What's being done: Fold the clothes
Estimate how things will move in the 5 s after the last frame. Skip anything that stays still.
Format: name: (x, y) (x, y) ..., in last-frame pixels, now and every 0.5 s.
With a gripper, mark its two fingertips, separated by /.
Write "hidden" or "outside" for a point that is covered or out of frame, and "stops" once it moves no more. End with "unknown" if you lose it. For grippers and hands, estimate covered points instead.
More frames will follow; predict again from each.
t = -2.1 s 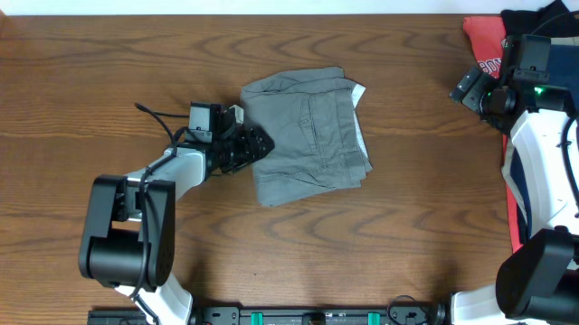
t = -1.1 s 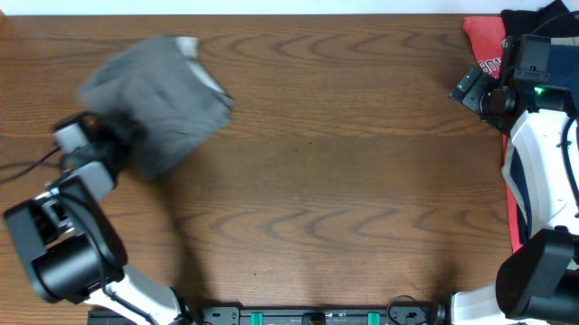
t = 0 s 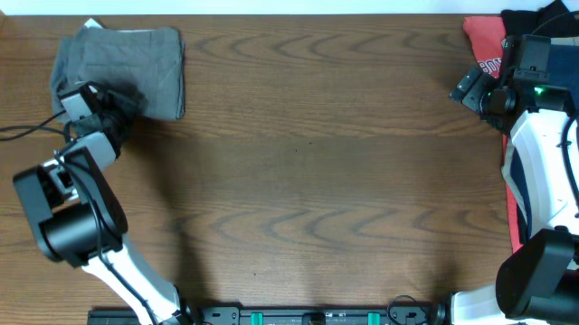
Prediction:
folded grey shorts: (119, 72) (118, 66) (118, 63) (118, 61) stops
robot's left gripper: (128, 101)/(128, 100) (121, 95)/(122, 94) (120, 92)/(121, 92) (123, 87)/(124, 86) (125, 90)/(126, 90) (118, 94)/(137, 66) (113, 107)/(130, 76) (117, 134)/(136, 96) (132, 169)/(162, 137) (145, 206)/(179, 177) (149, 212)/(183, 182)

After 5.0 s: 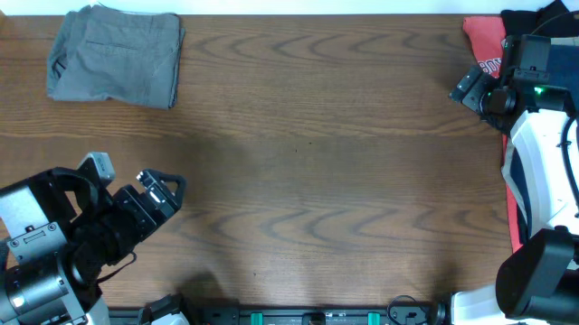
robot's left gripper: (148, 210)/(182, 180) (160, 209)/(203, 193) (174, 208)/(216, 203) (161, 193)/(204, 187) (159, 183)/(202, 180) (149, 188)/(191, 179) stops
robot's right gripper: (462, 88)/(501, 114) (462, 88)/(501, 114) (462, 88)/(501, 114) (462, 88)/(501, 114) (462, 88)/(501, 114) (462, 88)/(501, 114) (462, 88)/(501, 114) (462, 88)/(501, 114) (462, 88)/(501, 114) (479, 72)/(520, 101) (478, 60)/(526, 88)

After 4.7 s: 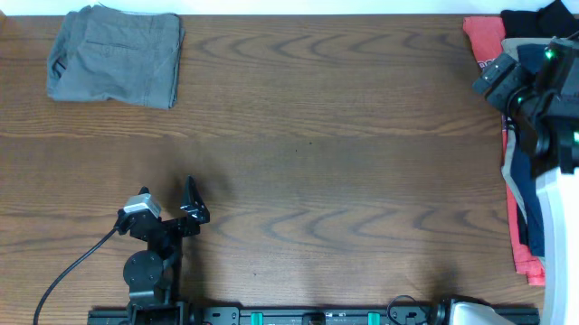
robot's right gripper: (489, 65)/(531, 96) (471, 64)/(522, 89) (471, 129)/(520, 148) (428, 174)/(469, 176) (423, 178)/(472, 174) (432, 179)/(480, 181) (436, 178)/(484, 182) (447, 177)/(495, 185) stops

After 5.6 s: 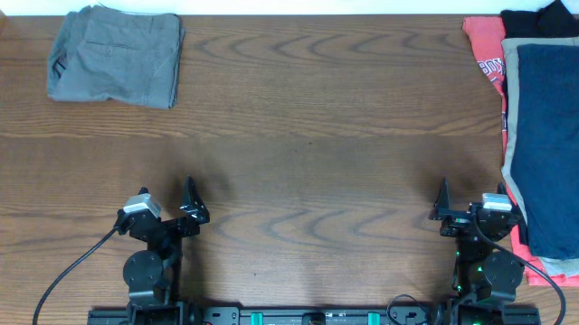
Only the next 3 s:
robot's right gripper: (446, 179)/(497, 183) (423, 182)/(474, 178) stops

